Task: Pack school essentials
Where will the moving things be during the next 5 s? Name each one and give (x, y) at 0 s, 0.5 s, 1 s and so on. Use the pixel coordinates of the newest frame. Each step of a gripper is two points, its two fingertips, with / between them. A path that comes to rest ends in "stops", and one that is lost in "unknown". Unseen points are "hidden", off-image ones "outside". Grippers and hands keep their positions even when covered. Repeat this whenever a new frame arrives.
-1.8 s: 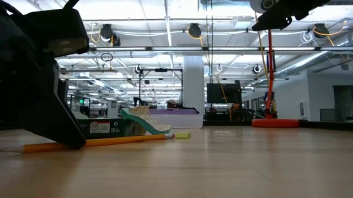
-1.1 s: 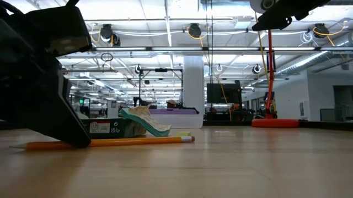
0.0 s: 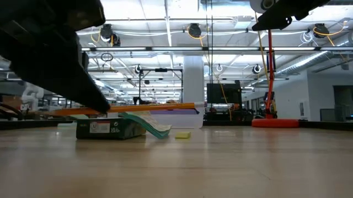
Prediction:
orange pencil: (121, 109) (162, 94) (193, 86) (206, 82) (198, 67) (181, 75) (173, 83) (167, 93) (168, 108) hidden hidden
robot's left gripper: (110, 107)/(109, 107) (147, 96)/(147, 96) (180, 87)/(181, 87) (195, 83)/(196, 82) (186, 66)/(187, 66) (170, 81)/(171, 81) (161, 89)/(162, 89) (159, 93)/(160, 93) (162, 108)/(162, 108) (160, 115)/(161, 116) (163, 104)/(167, 106)

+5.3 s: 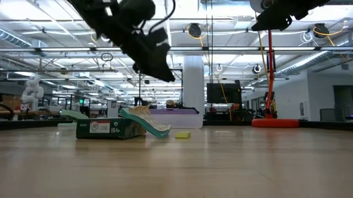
teal sticky note pad: (146, 121) (146, 121) (146, 121) (146, 121) (146, 121) (146, 121) (146, 121) (146, 121) (147, 122) (153, 123) (157, 122)
robot's left gripper: (170, 81)/(174, 81) (162, 70)/(168, 67) (144, 65)/(149, 59) (131, 58)/(135, 52) (130, 77)/(142, 66) (134, 106)/(157, 94) (135, 114)/(159, 103) (136, 122)/(160, 113) (141, 120)/(159, 113) (146, 118)/(154, 115) (151, 115)/(151, 115)
robot's right gripper: (258, 19)/(253, 28) (238, 16)/(236, 25) (205, 32)/(203, 42) (187, 67)/(186, 77) (185, 73)/(183, 81) (185, 74)/(183, 81) stops

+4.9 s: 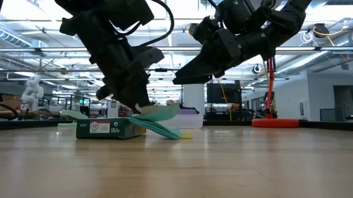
teal sticky note pad: (157, 122) (157, 125) (157, 129) (158, 132) (158, 132) (158, 132) (158, 132) (158, 132) (158, 131) (158, 131) (161, 133)
yellow eraser: (184, 135) (186, 135) (188, 135) (190, 135) (190, 135) (190, 135) (190, 135) (189, 134) (189, 133) (191, 131) (191, 131)
robot's left gripper: (150, 116)/(151, 116) (157, 105)/(157, 105) (157, 97)/(158, 96) (168, 85)/(172, 80) (163, 75)/(164, 71) (186, 89)/(191, 91) (158, 88)/(159, 89) (162, 85)/(164, 86) (152, 103)/(154, 105) (162, 104)/(166, 104) (154, 117)/(157, 119)
robot's right gripper: (184, 71)/(181, 78) (184, 72)/(181, 79) (190, 78)/(187, 87) (200, 82)/(191, 85) (214, 103)/(210, 104) (212, 92)/(207, 94) (202, 107)/(200, 109) (199, 131)/(199, 131) (199, 128)/(200, 128) (204, 109)/(204, 109) (209, 110)/(209, 110)

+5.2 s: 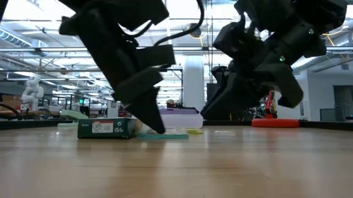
teal sticky note pad: (163, 134) (173, 136) (165, 135) (175, 136) (185, 137) (188, 138) stops
robot's left gripper: (159, 131)/(162, 134) (169, 137)/(166, 141) (168, 98)/(168, 99) (167, 137)/(169, 140) (171, 141)/(171, 146) (184, 135)/(182, 141) stops
robot's right gripper: (211, 108)/(209, 107) (238, 126)/(220, 113) (225, 110)/(205, 91) (225, 129)/(203, 110) (227, 128)/(206, 109) (228, 128)/(211, 112) (234, 134)/(217, 119) (246, 135)/(226, 120) (246, 133)/(223, 115) (240, 136)/(218, 118) (239, 138)/(218, 121)

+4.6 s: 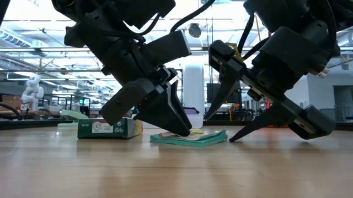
teal sticky note pad: (189, 138) (189, 138) (189, 138) (189, 137) (187, 134) (185, 117) (181, 95) (180, 93) (180, 92) (180, 95) (186, 89)
robot's left gripper: (184, 134)/(181, 141) (184, 134)/(181, 141) (184, 134)/(182, 141) (184, 134)/(182, 140) (182, 125)/(181, 131) (181, 51)/(178, 54) (185, 45)/(190, 54) (186, 69)/(189, 79) (181, 75)/(181, 77) (178, 80)/(178, 81) (186, 71)/(186, 71)
robot's right gripper: (239, 136)/(218, 118) (237, 138)/(217, 120) (233, 134)/(216, 120) (229, 132)/(222, 125) (226, 128)/(224, 127) (221, 105)/(219, 104) (218, 81)/(216, 80) (217, 81)/(215, 80) (216, 79)/(214, 79) (224, 83)/(206, 68) (217, 70)/(204, 59)

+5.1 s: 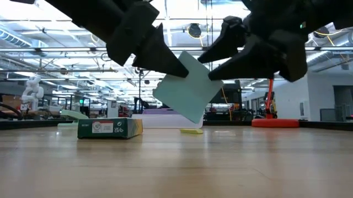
teal sticky note pad: (188, 87) (186, 87) (184, 87) (184, 87) (182, 86) (183, 80) (186, 79) (186, 99) (187, 108) (188, 110) (188, 114)
robot's left gripper: (186, 71)/(186, 72) (186, 71)/(186, 72) (186, 72)/(186, 72) (186, 72)/(186, 72) (175, 67)/(180, 71) (131, 53)/(137, 53) (130, 74)/(135, 77) (141, 80)/(146, 83) (147, 79)/(153, 81) stops
robot's right gripper: (215, 71)/(205, 60) (217, 77)/(212, 70) (218, 76)/(217, 75) (218, 76)/(218, 76) (218, 78)/(218, 77) (207, 64)/(207, 64) (205, 72)/(205, 72) (205, 93)/(205, 93) (206, 99)/(205, 99) (205, 100)/(205, 100) (206, 106)/(206, 103)

